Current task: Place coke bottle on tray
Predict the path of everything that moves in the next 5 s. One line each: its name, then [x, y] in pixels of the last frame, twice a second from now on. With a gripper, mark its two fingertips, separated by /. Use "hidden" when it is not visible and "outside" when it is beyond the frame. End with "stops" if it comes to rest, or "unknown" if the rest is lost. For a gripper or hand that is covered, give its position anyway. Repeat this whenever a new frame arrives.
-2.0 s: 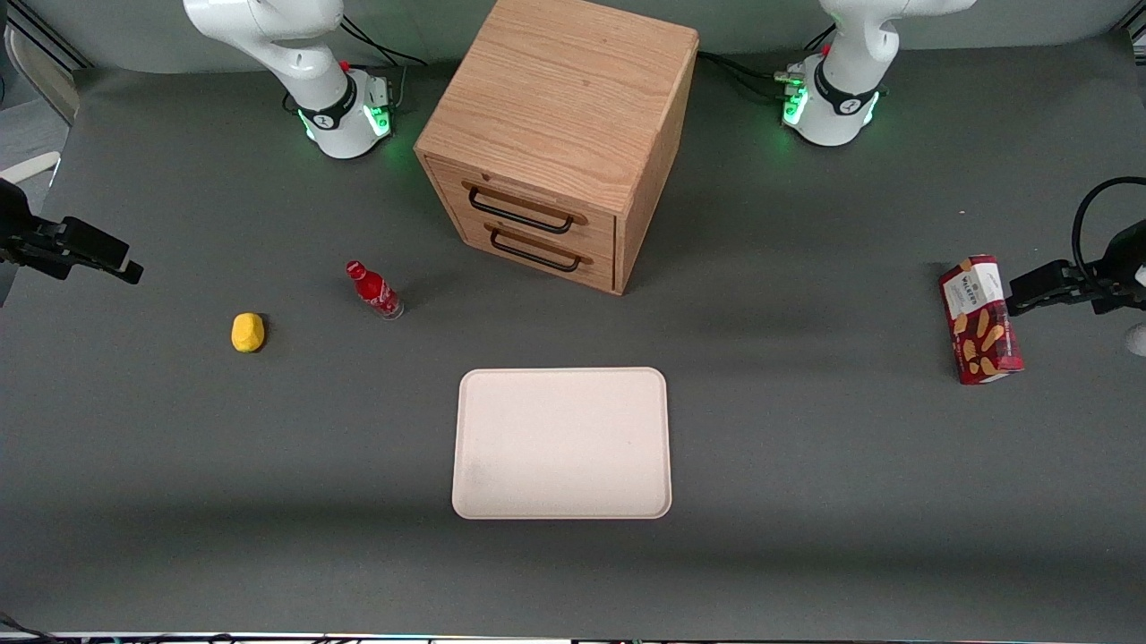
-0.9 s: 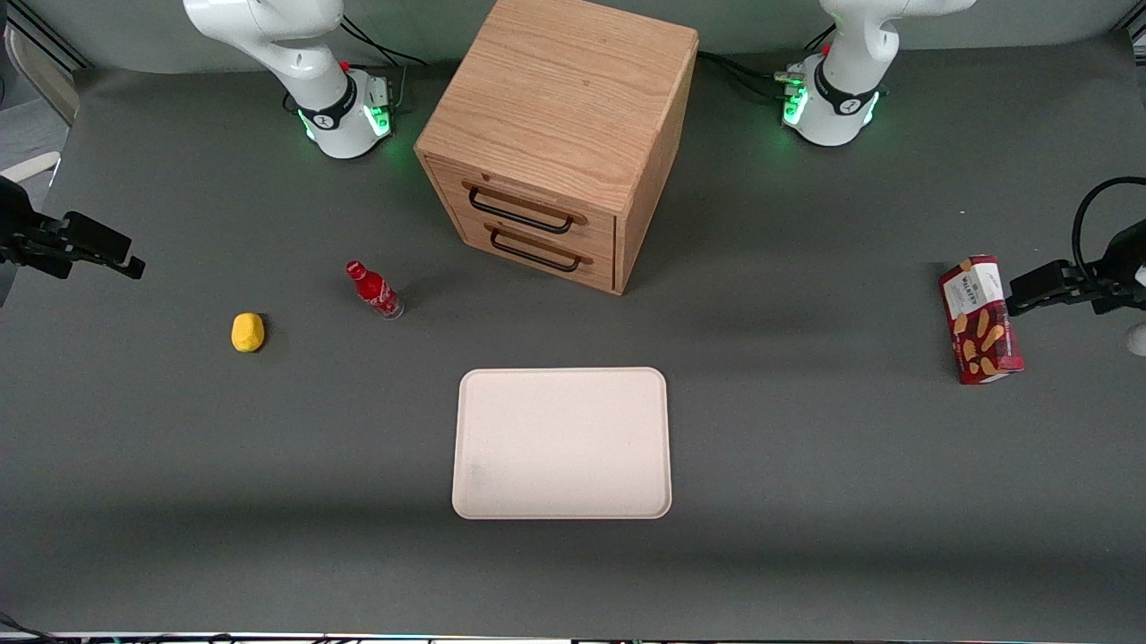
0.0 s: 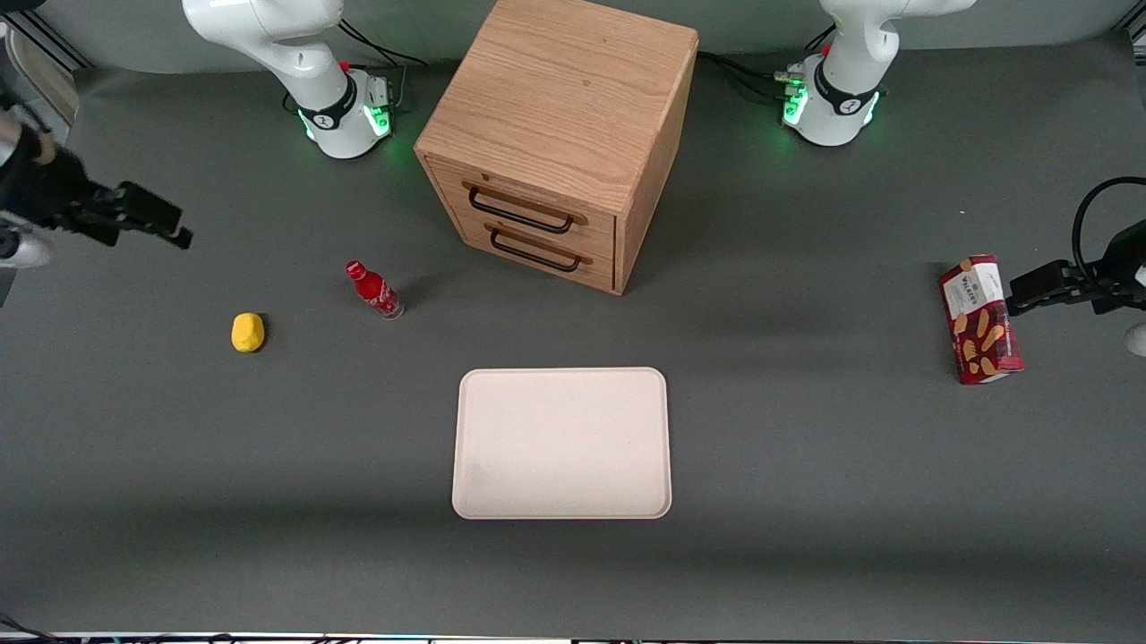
red coke bottle: [376, 292] [376, 292] [376, 292] [376, 292] [376, 292] [376, 292] [376, 292] [366, 287] [350, 278] [327, 258] [329, 280]
gripper: [123, 240]/[191, 242] [217, 206]/[283, 205] [260, 237]/[321, 237] [302, 270]/[356, 270] [322, 282]/[372, 283] [328, 279]/[377, 280] [340, 279]/[371, 281] [349, 278]/[364, 279] [327, 268]/[343, 269] [276, 232]/[294, 233] [264, 223]/[283, 224]

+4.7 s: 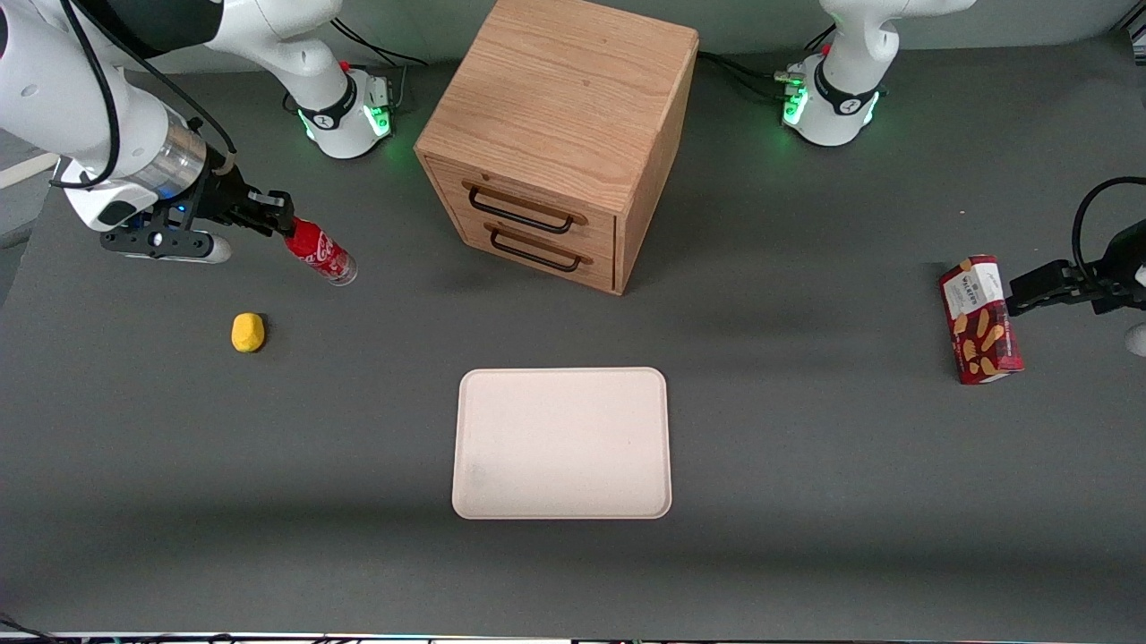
red coke bottle: [319, 250] [333, 295] [356, 347] [409, 411] [441, 431] [458, 441] [470, 449] [481, 458] stops
gripper: [273, 230]/[292, 232] [260, 234]/[279, 236] [312, 337]/[331, 339] [376, 408]/[394, 412] [412, 427]/[429, 432] [427, 441]/[444, 446] [446, 449]/[463, 454] [455, 447]/[472, 451] [416, 430]/[468, 445] [349, 353]/[413, 370] [211, 295]/[280, 302]

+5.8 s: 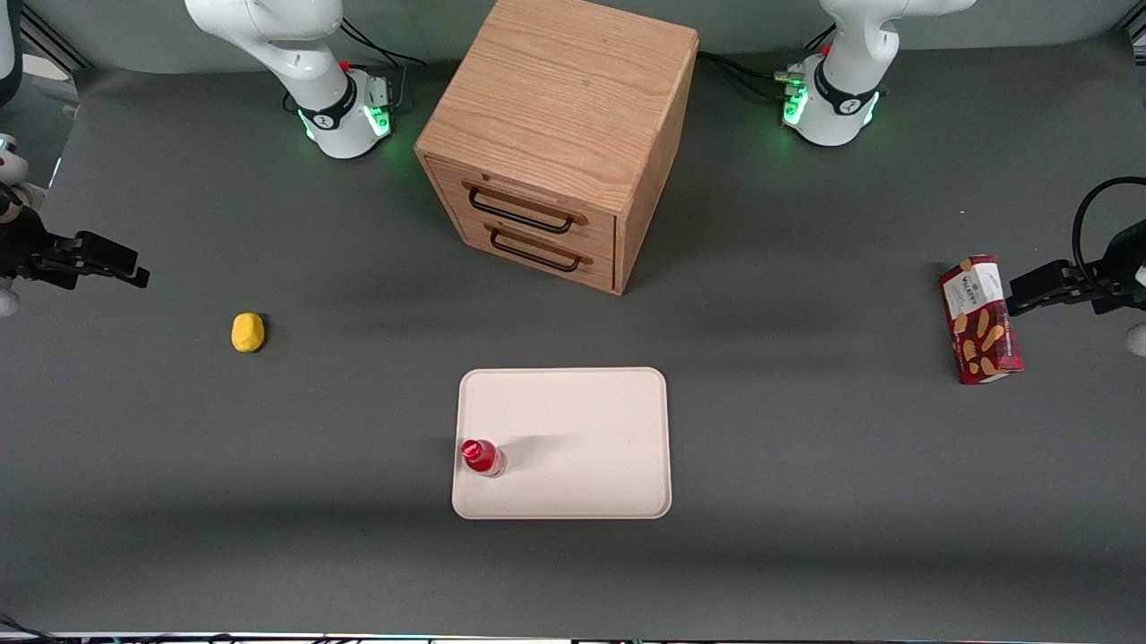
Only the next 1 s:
gripper: [78, 283]/[144, 282] [51, 268]/[121, 264] [47, 270]/[118, 265]

